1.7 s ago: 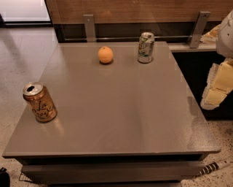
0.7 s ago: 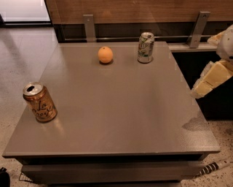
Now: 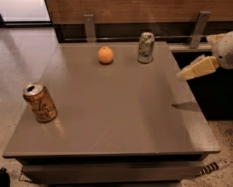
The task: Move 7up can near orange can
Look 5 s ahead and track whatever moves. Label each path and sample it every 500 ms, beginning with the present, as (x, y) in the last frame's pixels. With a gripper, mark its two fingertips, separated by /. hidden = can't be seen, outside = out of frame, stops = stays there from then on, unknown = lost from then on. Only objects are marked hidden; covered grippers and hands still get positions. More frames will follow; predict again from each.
robot gripper with yellow fingers: (178, 76)/(208, 38) (172, 55)/(211, 22) (167, 47)/(205, 18) (161, 46)/(196, 19) (155, 44)/(187, 20) (146, 48)/(173, 26) (140, 52)/(165, 32) (136, 54)/(159, 37) (136, 51)/(153, 40) (137, 48)/(148, 41) (136, 48)/(147, 41)

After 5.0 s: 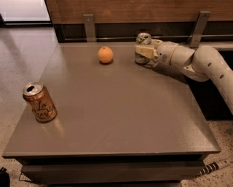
green and silver 7up can: (143, 49) (143, 47) (143, 45) (141, 46) (136, 51) (126, 64) (113, 77) (103, 85) (99, 87) (90, 89) (80, 95)
robot gripper with yellow fingers: (136, 48)/(147, 41) (135, 47)/(147, 39) (135, 46)/(147, 37) (133, 47)/(145, 38) (128, 53)/(140, 43) (117, 66)/(130, 54) (103, 80)/(116, 66) (92, 89)/(106, 73) (88, 90)/(101, 74) (79, 92)/(92, 76) (67, 99)/(81, 81)

